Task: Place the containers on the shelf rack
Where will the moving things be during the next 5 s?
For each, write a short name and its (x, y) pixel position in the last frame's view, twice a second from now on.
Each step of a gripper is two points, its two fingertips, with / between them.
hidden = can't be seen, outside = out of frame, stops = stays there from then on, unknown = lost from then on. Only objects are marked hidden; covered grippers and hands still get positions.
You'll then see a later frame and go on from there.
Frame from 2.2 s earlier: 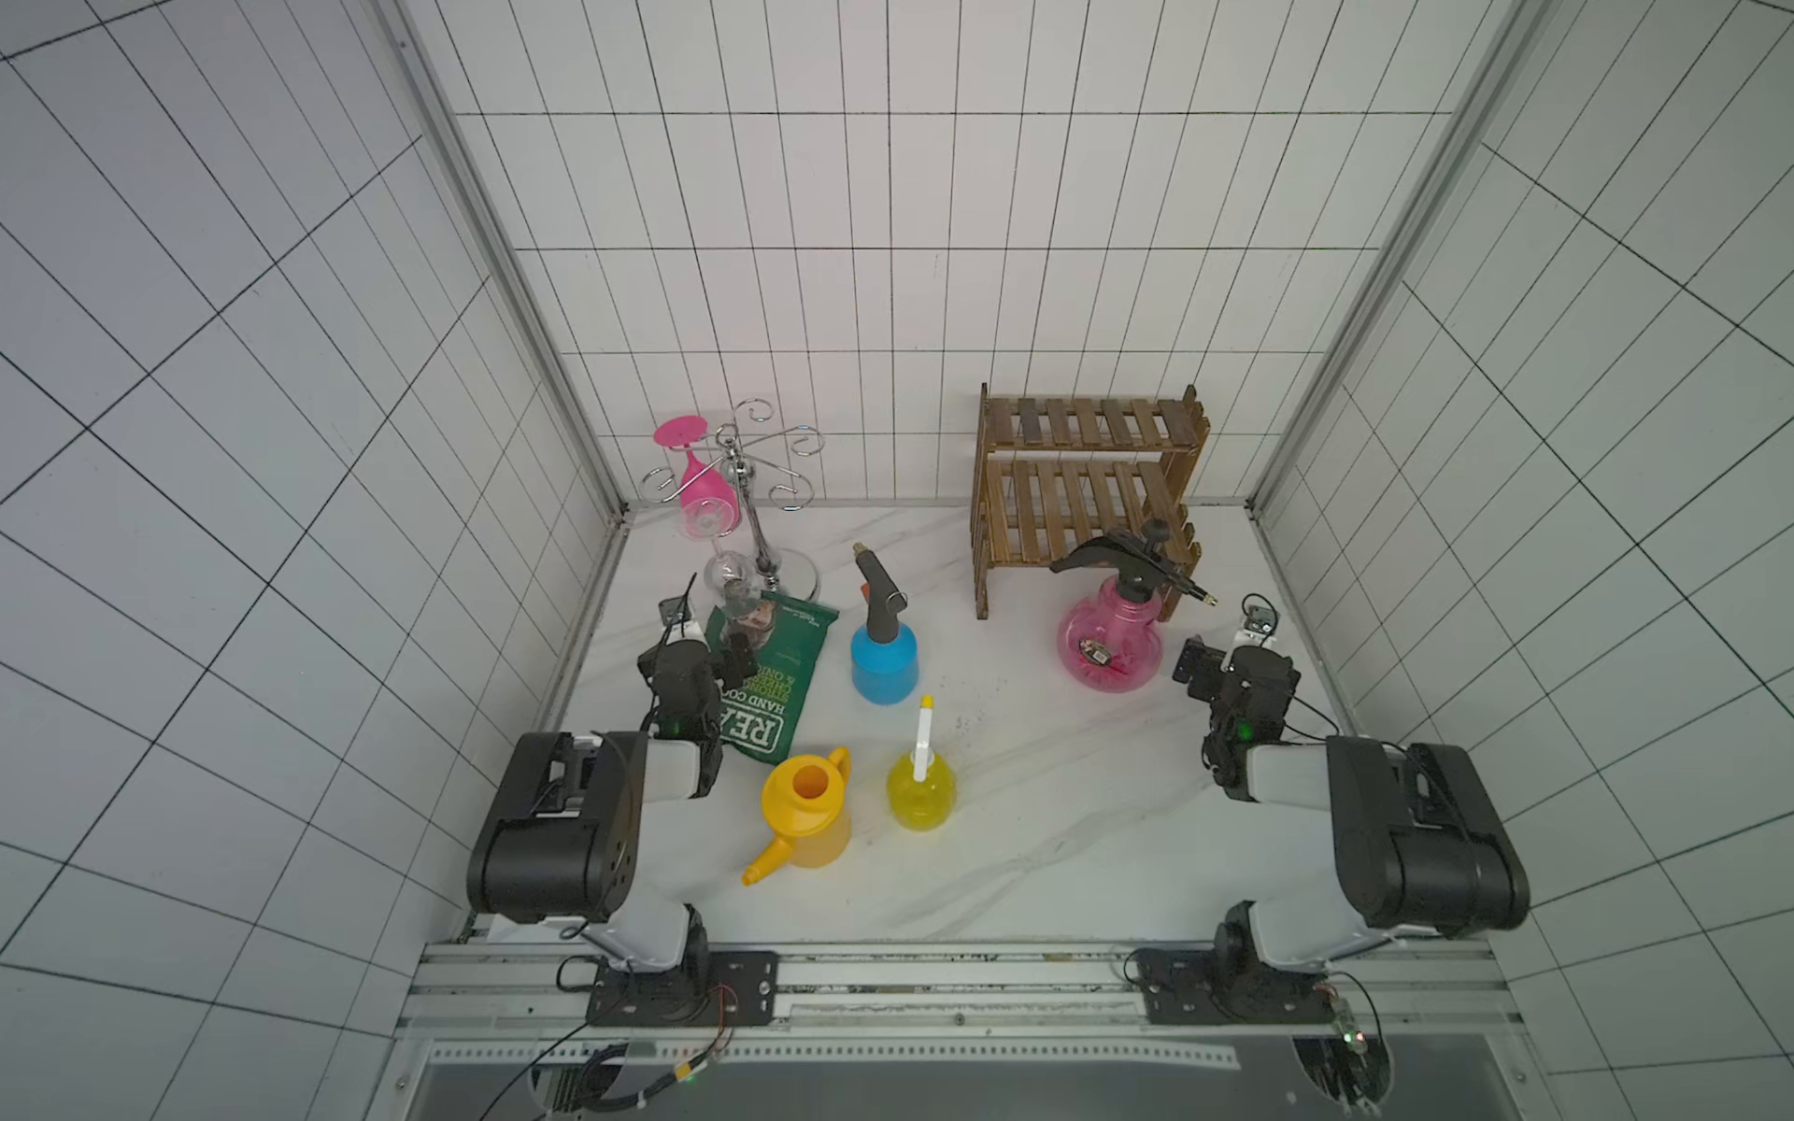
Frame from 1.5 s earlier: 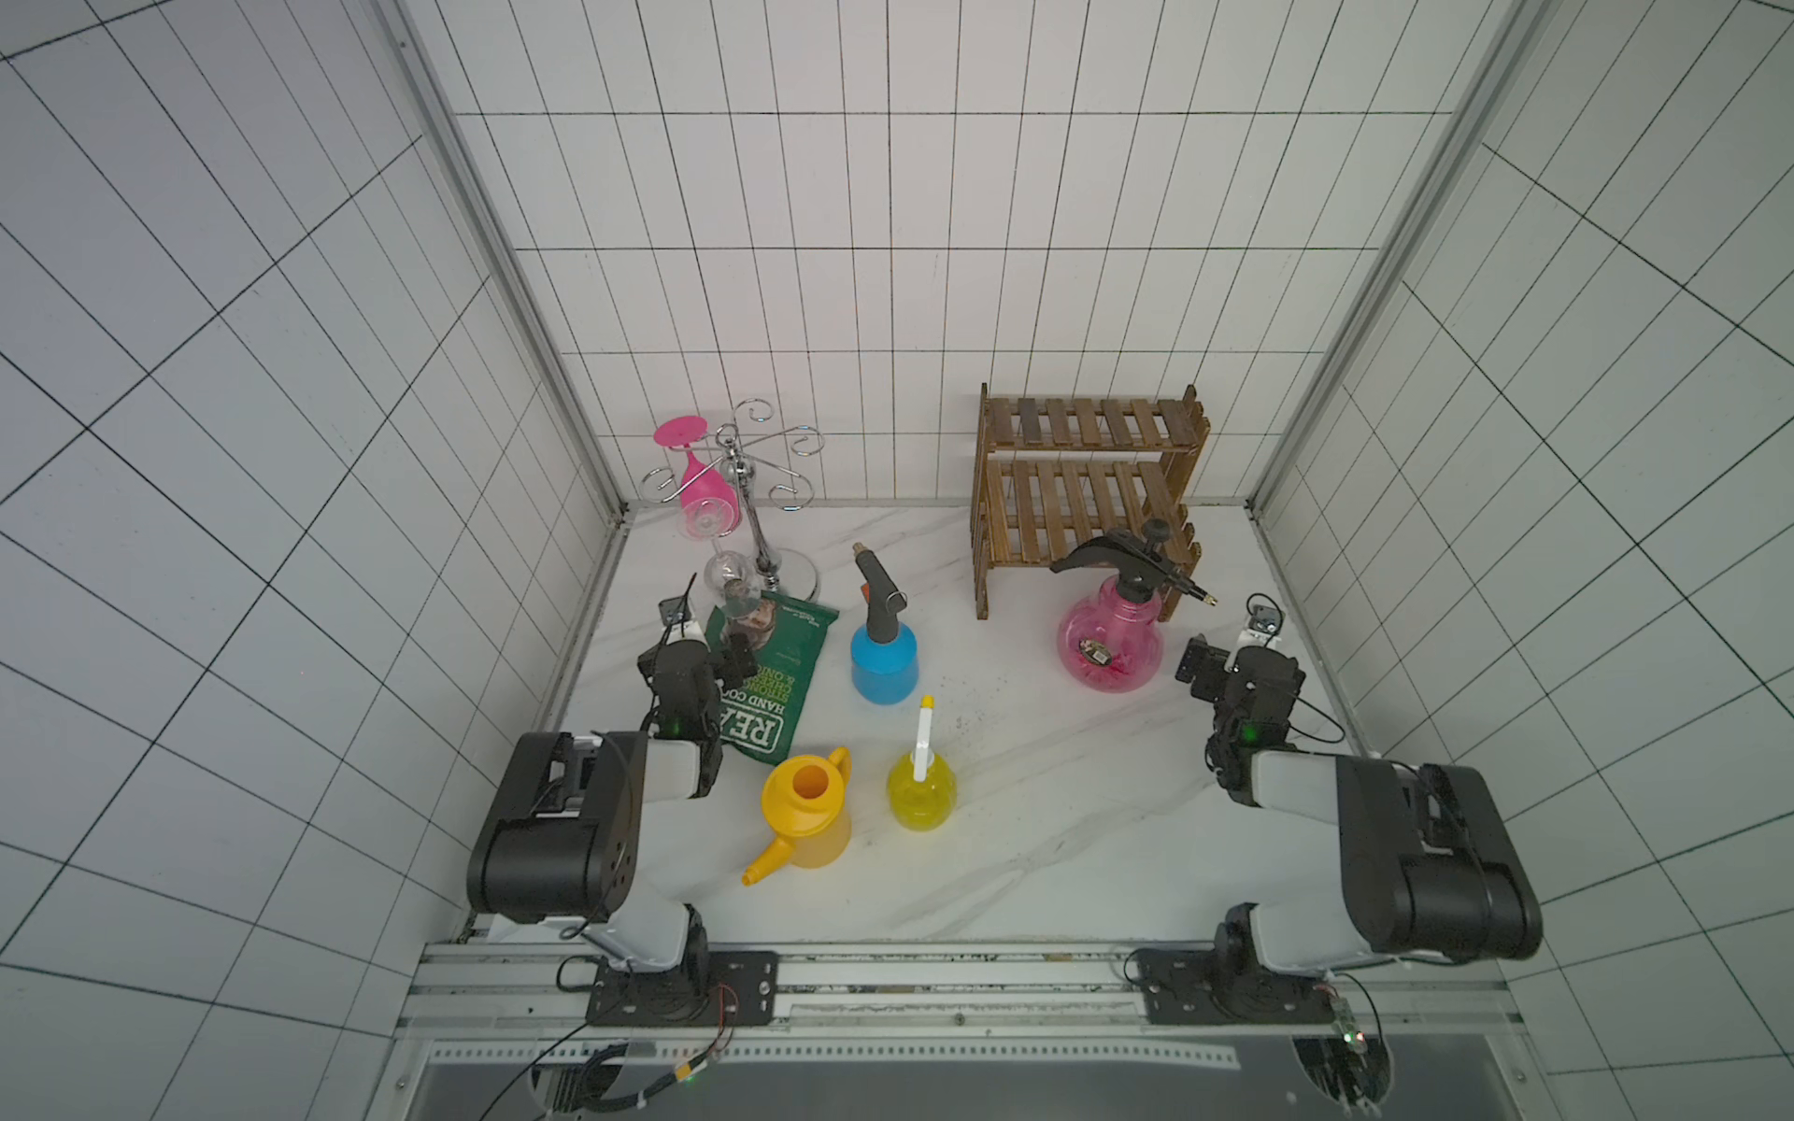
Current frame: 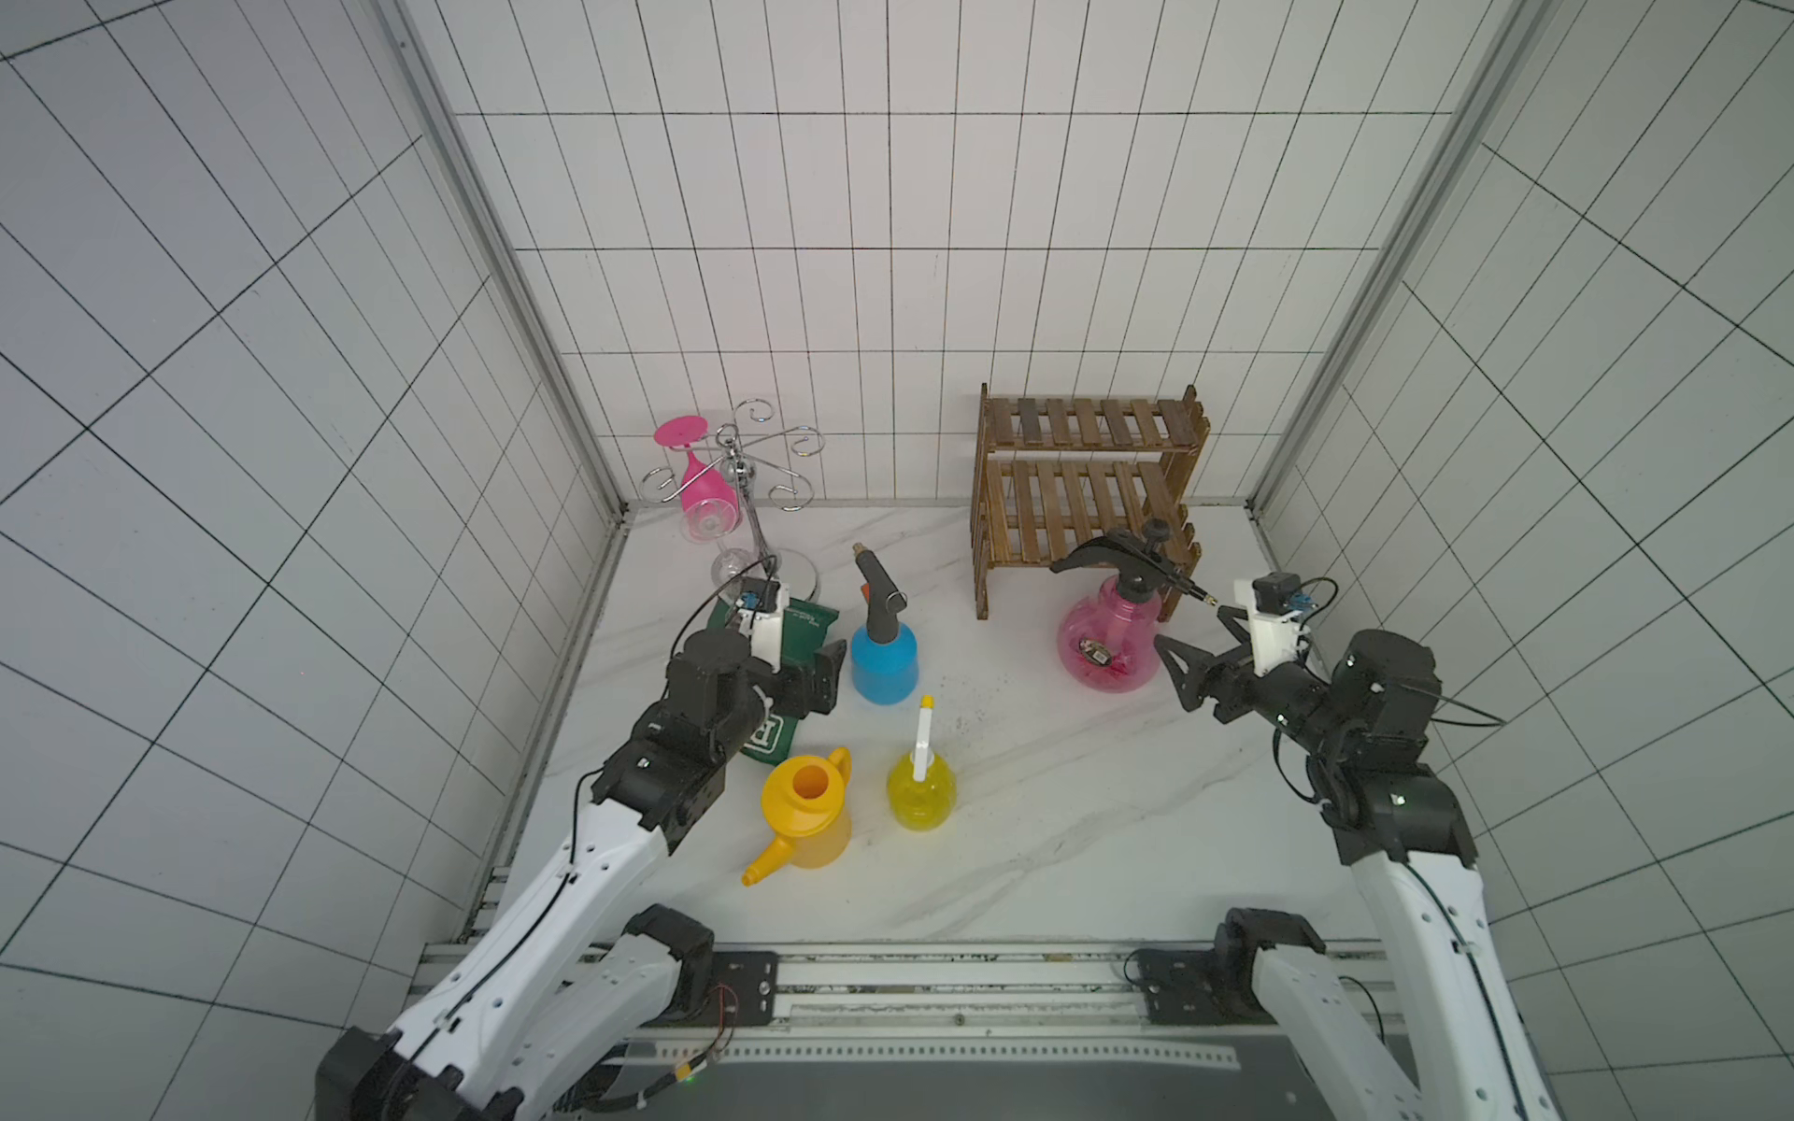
pink pump sprayer: (1118, 614) (1118, 614) (1118, 614) (1117, 615) (1104, 628) (1076, 664) (1052, 722) (1043, 741) (1038, 739) (1025, 710) (1051, 693)
robot's left gripper: (769, 630)/(841, 645) (911, 633)/(956, 676) (940, 633)/(978, 682) (949, 627)/(986, 677) (952, 616)/(988, 671) (970, 622)/(988, 692) (989, 639)/(1002, 697) (1009, 653)/(1016, 709) (1020, 687)/(1021, 712) (986, 644)/(989, 666) (1003, 624)/(1005, 647)
robot's right gripper: (1156, 638)/(1216, 611) (1162, 590)/(1213, 560) (1153, 562)/(1178, 544) (1127, 569)/(1141, 555) (1127, 575)/(1137, 563) (1105, 623)/(1112, 602) (1082, 680)/(1084, 656) (1067, 698)/(1067, 673) (1065, 702)/(1066, 668) (1105, 674)/(1133, 605) (1104, 647)/(1131, 603)

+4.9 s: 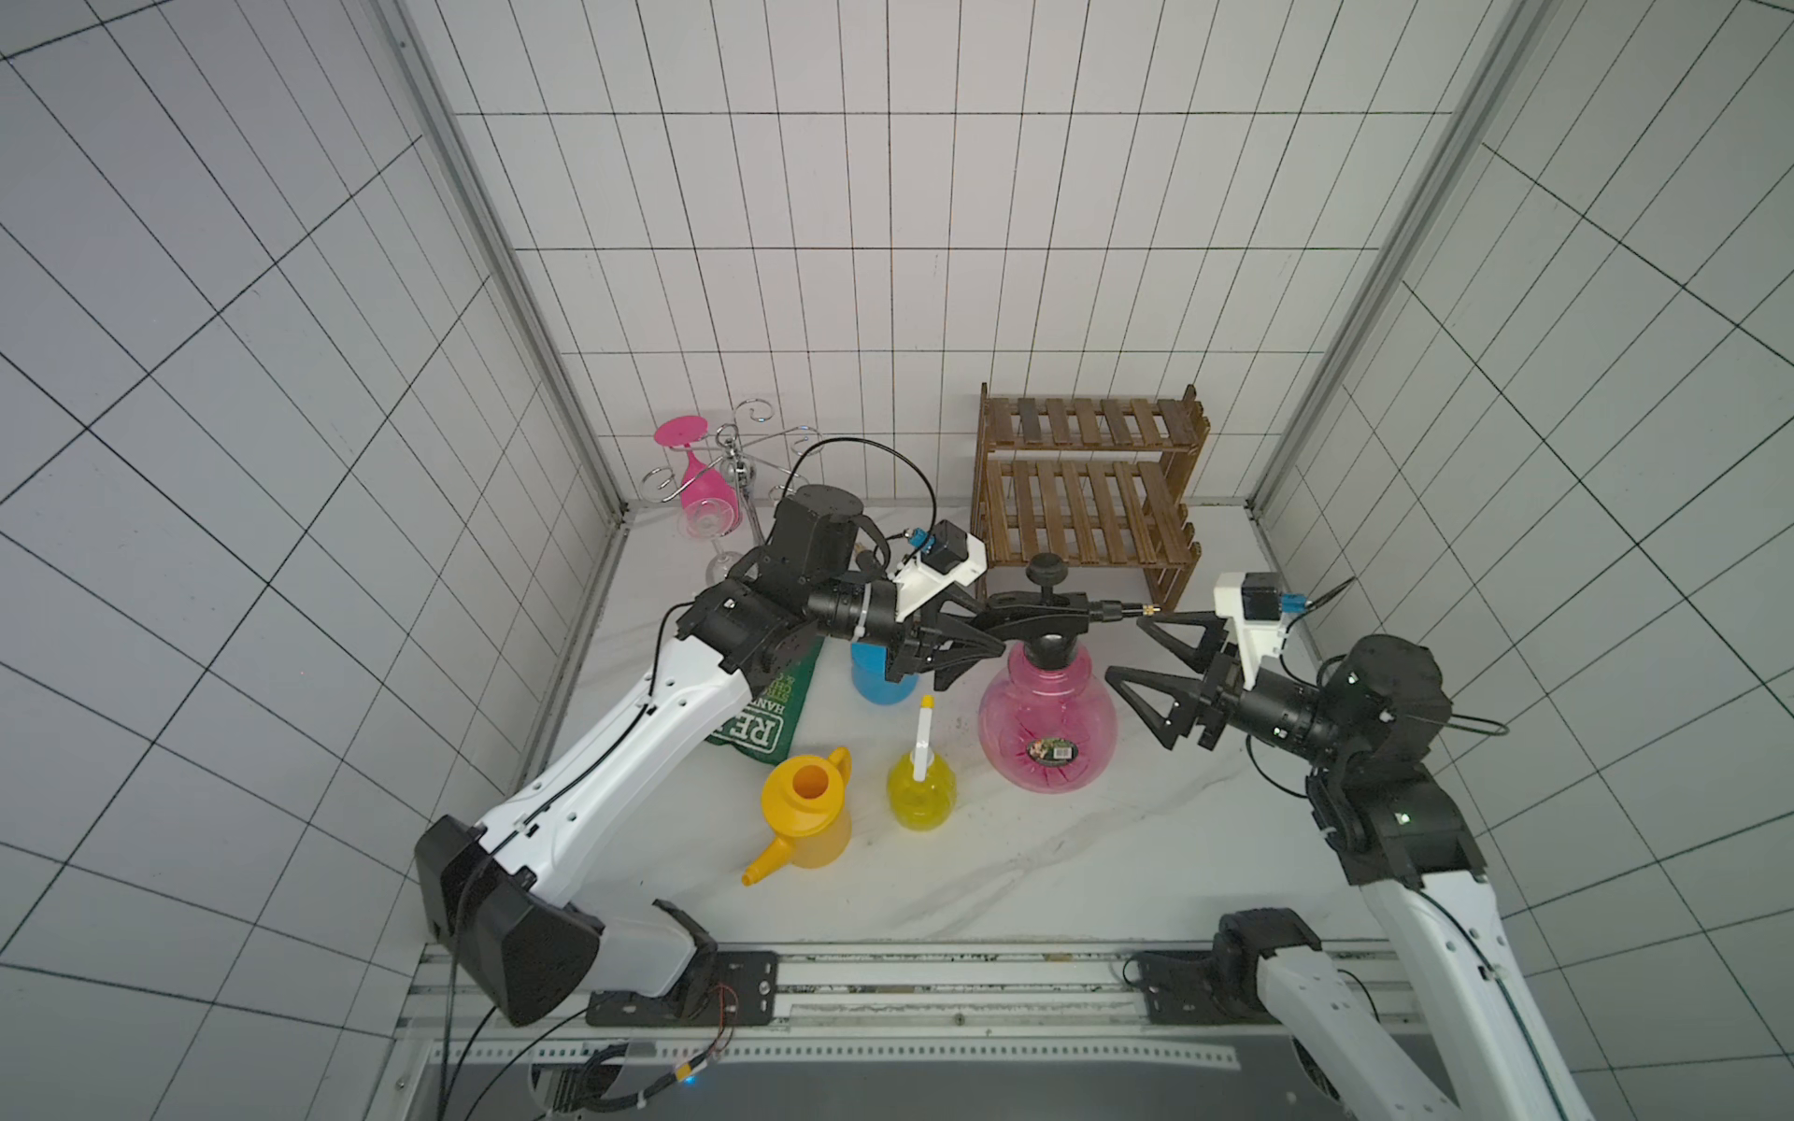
pink pump sprayer: (1046, 692) (1074, 698) (1057, 664) (1071, 665) (1078, 665) (1083, 665) (1091, 670) (1129, 537) (1177, 356) (1185, 299) (1180, 317)
robot's left gripper: (999, 624)/(1002, 647) (1012, 623)/(1012, 647) (996, 595)/(998, 616) (1008, 596)/(1010, 618) (1011, 596)/(1012, 617) (1014, 595)/(1015, 616) (1015, 575)/(1017, 629) (896, 481)/(950, 537) (809, 559)/(876, 597) (822, 555)/(888, 590) (838, 554)/(902, 587)
robot's right gripper: (1106, 668)/(1136, 618) (1079, 600)/(1094, 559) (1100, 654)/(1123, 583) (1068, 604)/(1084, 545) (1075, 576)/(1076, 543) (1067, 586)/(1067, 558) (1071, 586)/(1072, 564) (1168, 479)/(1183, 462) (1219, 278)/(1240, 269) (1231, 226)/(1253, 219) (1220, 239)/(1241, 235)

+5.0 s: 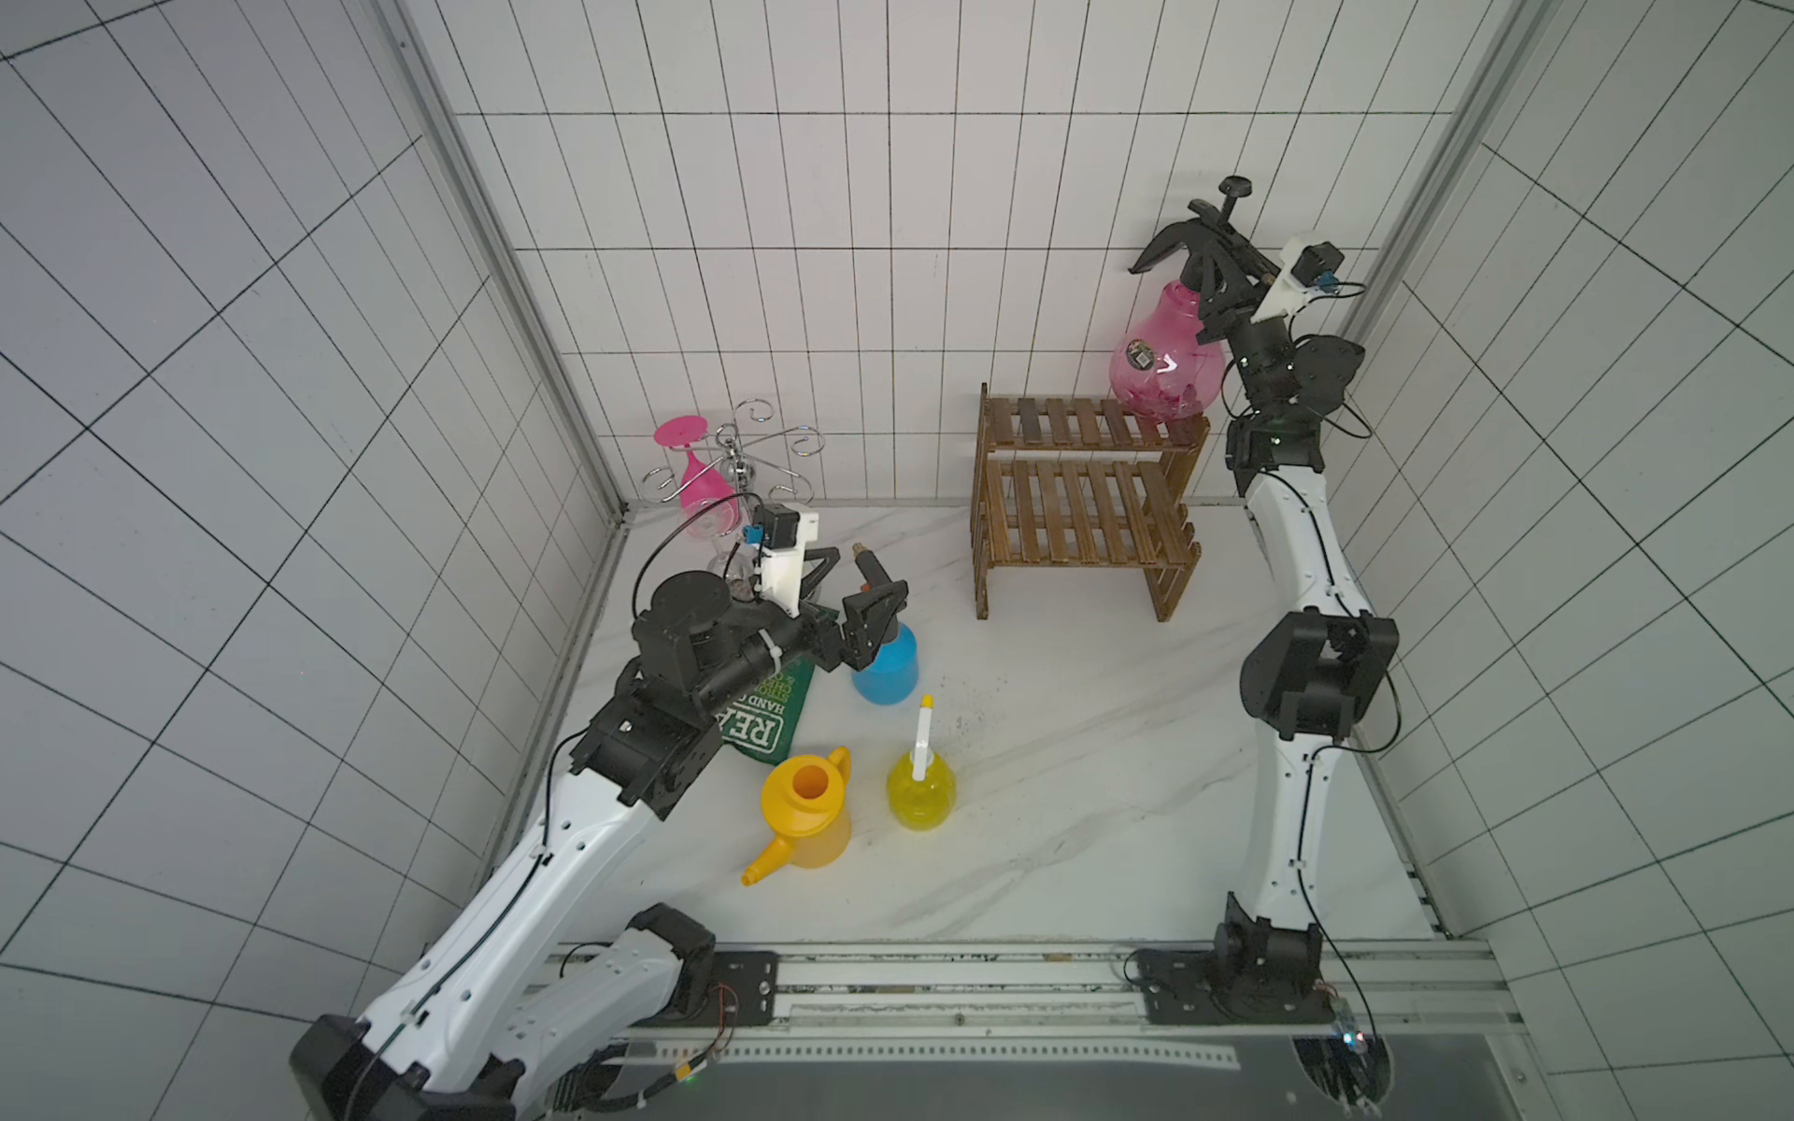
robot's left gripper: (838, 554)/(902, 587) (837, 550)/(901, 584) (833, 549)/(898, 584) (829, 548)/(894, 584) (826, 548)/(891, 584) (820, 549)/(886, 582) (809, 601)/(866, 594) (785, 613)/(844, 595) (765, 616)/(827, 598) stops
robot's right gripper: (1220, 239)/(1241, 235) (1204, 247)/(1225, 242) (1196, 246)/(1226, 240) (1183, 251)/(1231, 241) (1176, 282)/(1246, 267) (1206, 384)/(1281, 372) (1032, 588)/(1067, 576) (936, 691)/(989, 673) (901, 615)/(954, 597) (873, 593)/(916, 576) (870, 599)/(903, 583)

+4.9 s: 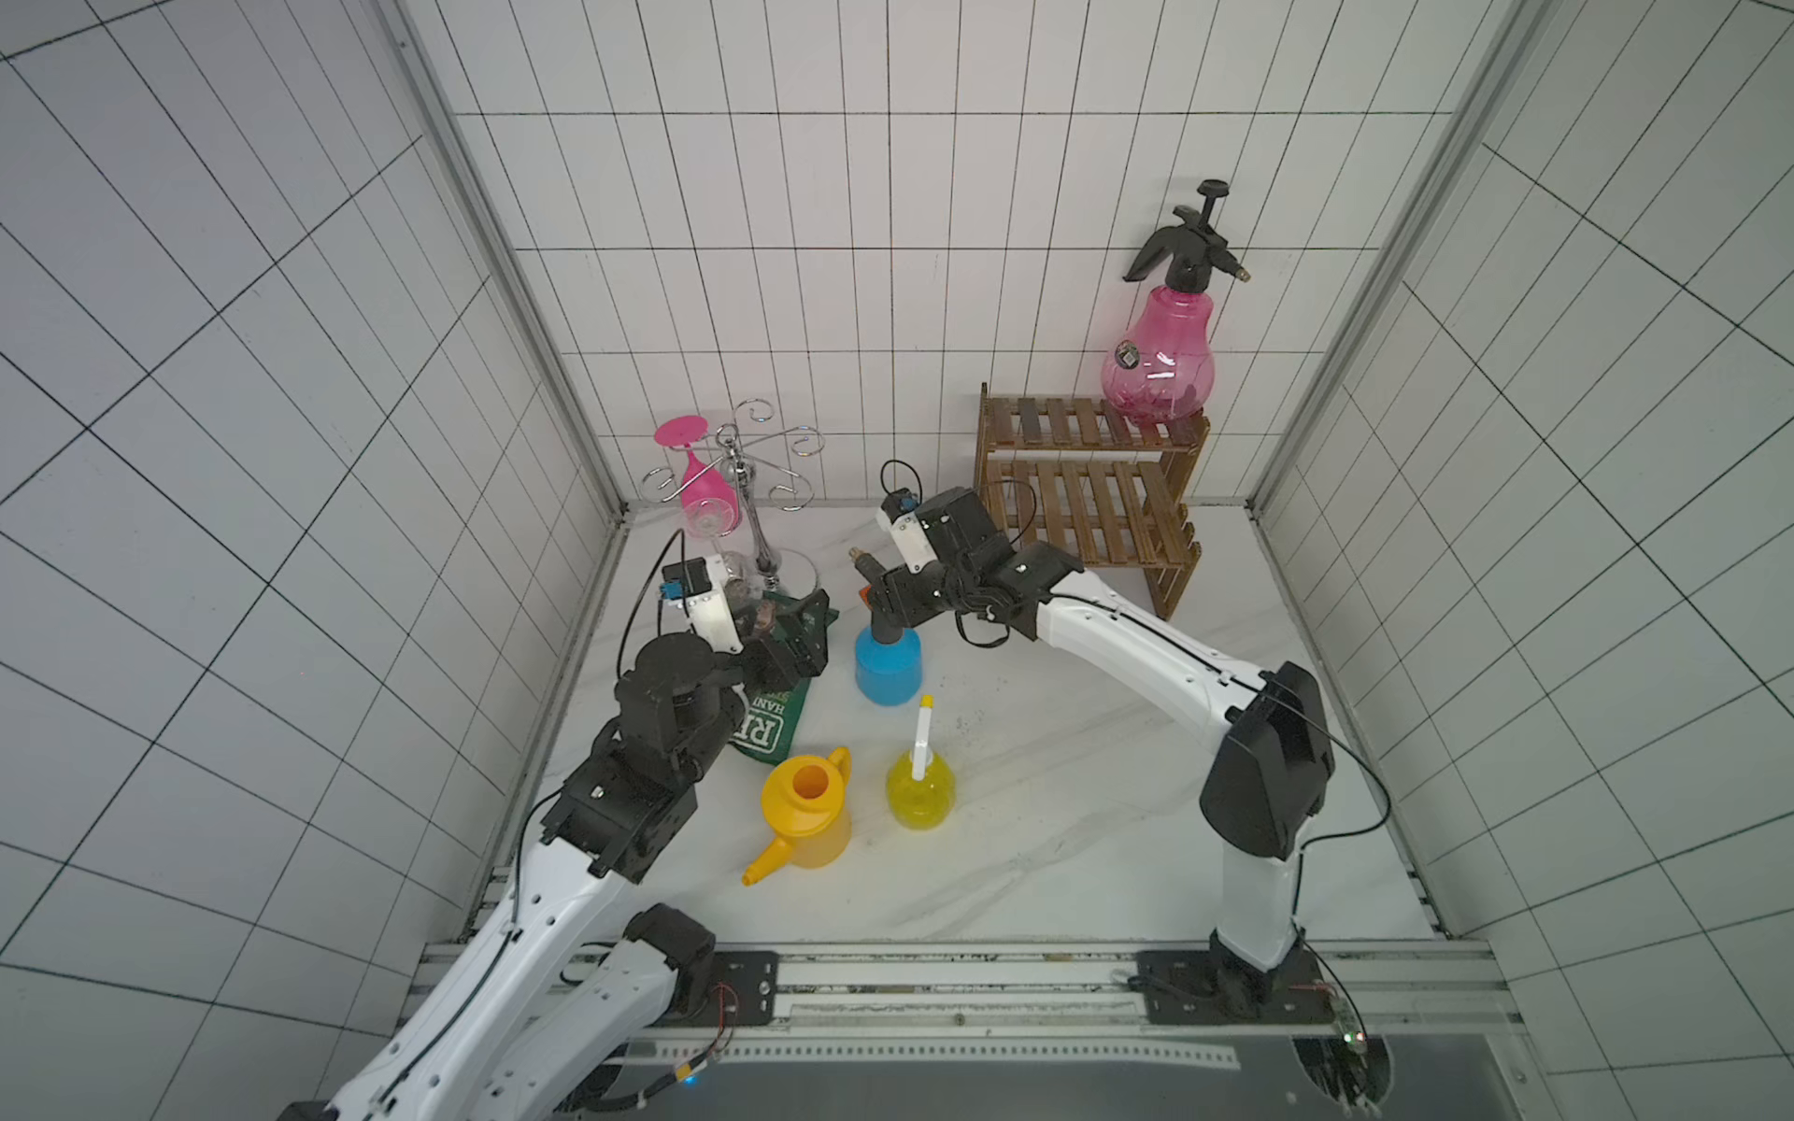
blue spray bottle: (886, 639) (896, 644) (950, 666) (1015, 707) (1030, 724) (1024, 733) (1016, 717) (1034, 677) (1046, 664) (1048, 630) (1059, 517)
robot's left gripper: (754, 610)/(822, 596) (752, 606)/(823, 598) (807, 597)/(875, 635) (966, 654)/(990, 737) (1010, 685)/(1013, 740) (1021, 694)/(1022, 723) (1016, 694)/(1017, 704) (1011, 628)/(1011, 638) (1018, 607)/(1019, 616) (1005, 564)/(1016, 604) (845, 512)/(903, 533)
robot's right gripper: (869, 598)/(905, 580) (884, 603)/(901, 591) (999, 580)/(1014, 570) (1057, 676)/(1063, 653) (1058, 702)/(1058, 676) (1054, 701)/(1054, 676) (1051, 704)/(1056, 639) (1050, 619)/(1068, 571) (1034, 606)/(1040, 568) (1029, 595)/(1029, 574) (1060, 491)/(1077, 473)

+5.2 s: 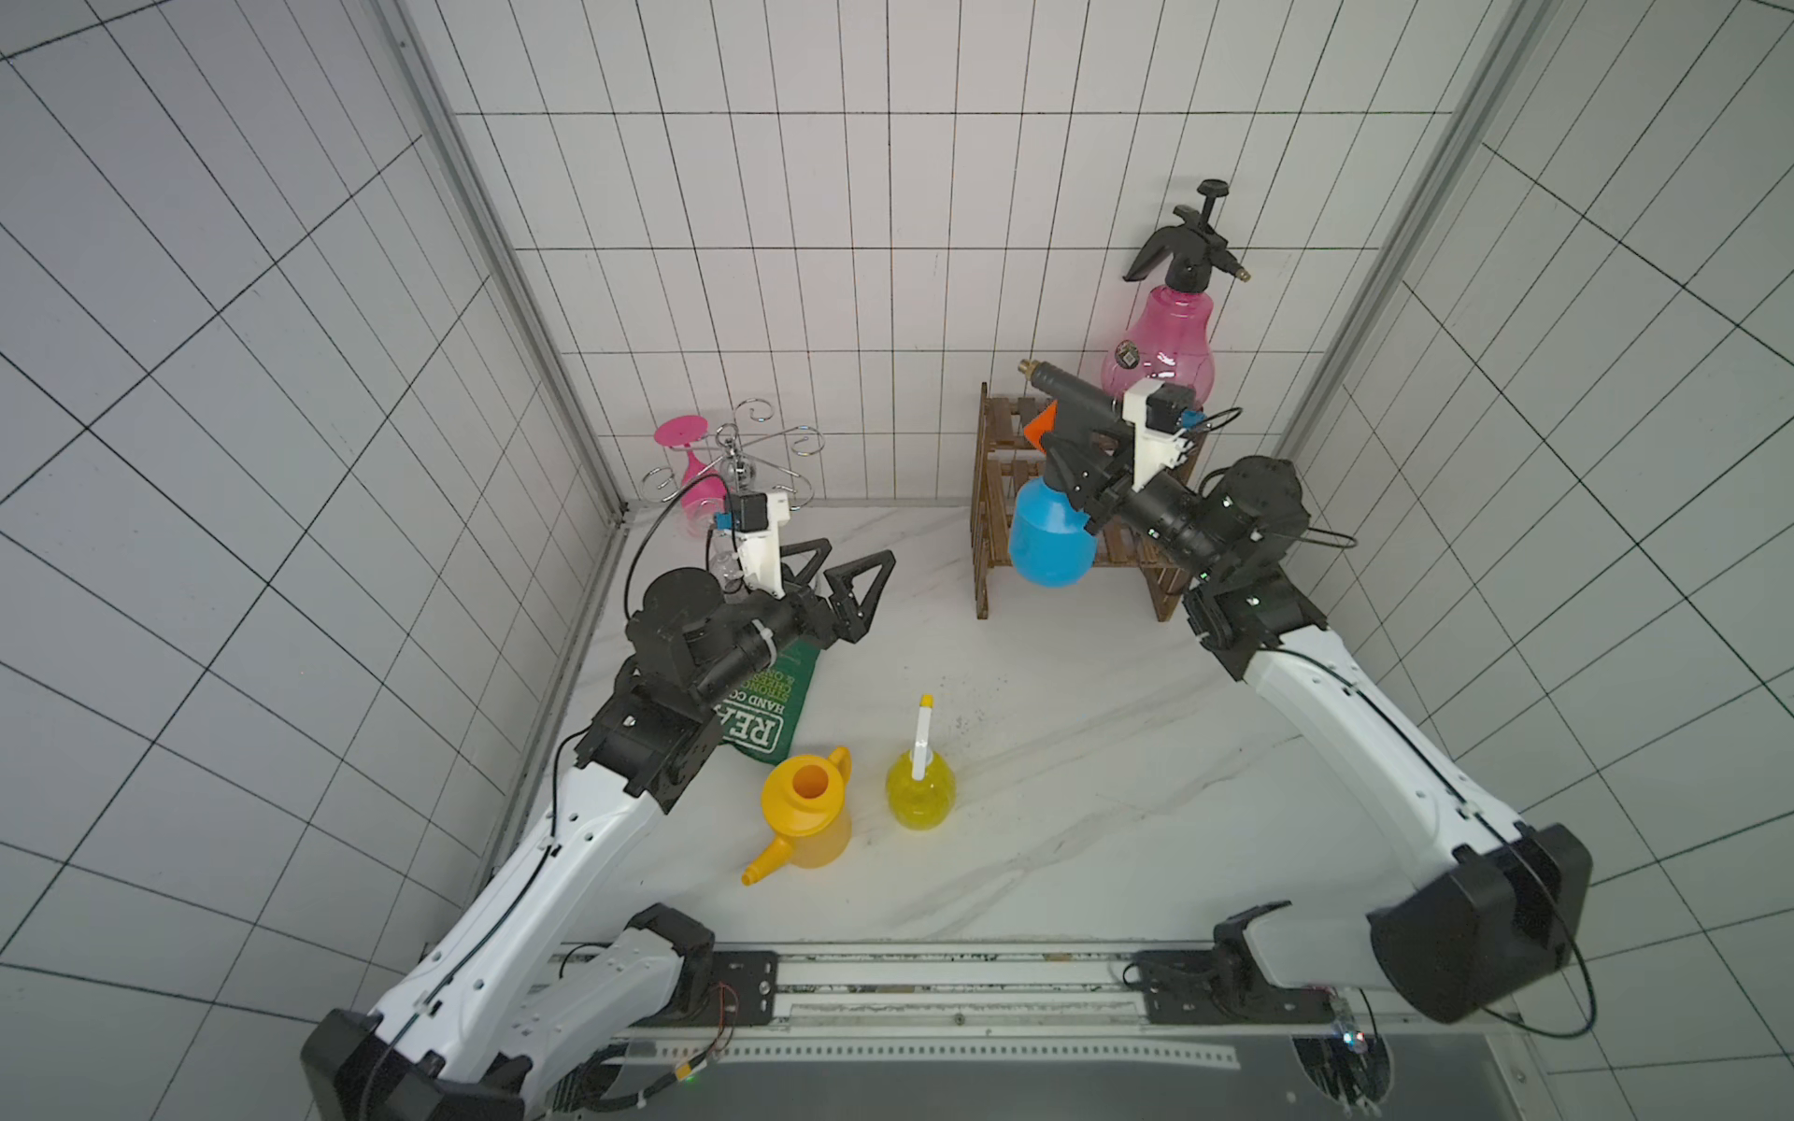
blue spray bottle: (1062, 479) (1061, 412) (1068, 376) (1065, 359) (1058, 337) stops
robot's left gripper: (829, 544)/(889, 558) (801, 566)/(867, 579) stops
robot's right gripper: (1049, 432)/(1069, 417) (1052, 345)/(1075, 334) (1061, 327)/(1084, 317) (1058, 316)/(1080, 307) (1059, 282)/(1083, 274) (1049, 293)/(1072, 286) (1050, 296)/(1073, 290) (1047, 297)/(1077, 289) (1041, 298)/(1082, 288) (1024, 318)/(1083, 302) (1028, 315)/(1097, 294)

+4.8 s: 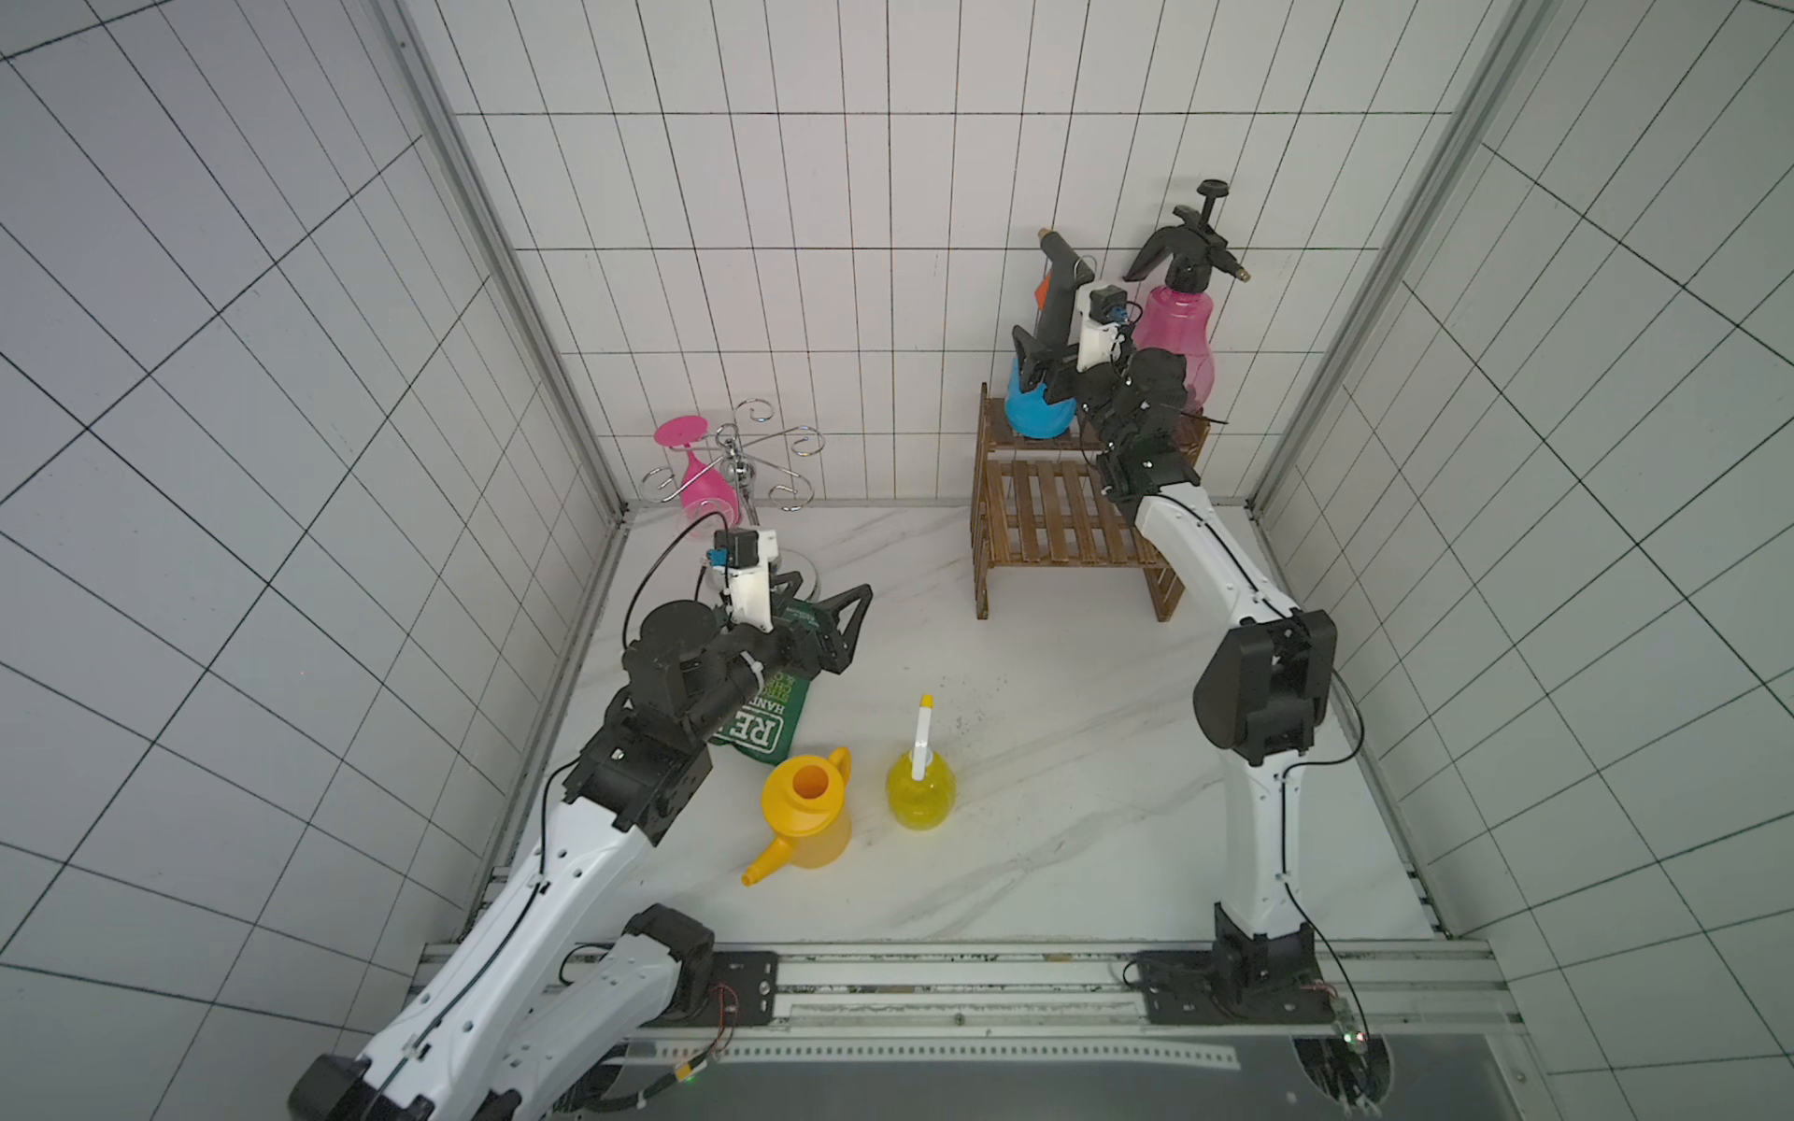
small yellow spray bottle: (922, 773) (922, 773) (922, 773) (922, 773) (922, 773) (922, 773) (922, 773) (922, 773) (922, 773) (934, 764) (975, 740)
robot's left gripper: (800, 577)/(866, 591) (797, 578)/(863, 593) (798, 584)/(862, 601) (811, 602)/(871, 616) (827, 631)/(879, 641) (825, 621)/(873, 592) (793, 664)/(838, 626) (772, 677)/(818, 642) (748, 704)/(791, 666) (745, 712)/(788, 673) (774, 691)/(822, 668)
robot's right gripper: (1020, 324)/(1086, 305) (1029, 321)/(1101, 299) (1036, 367)/(1112, 341) (1087, 461)/(1168, 430) (1136, 604)/(1204, 588) (1067, 660)/(1111, 671) (1012, 729)/(1054, 729) (944, 725)/(1001, 716) (913, 721)/(961, 716) (911, 733)/(928, 730) (1031, 704)/(1041, 699)

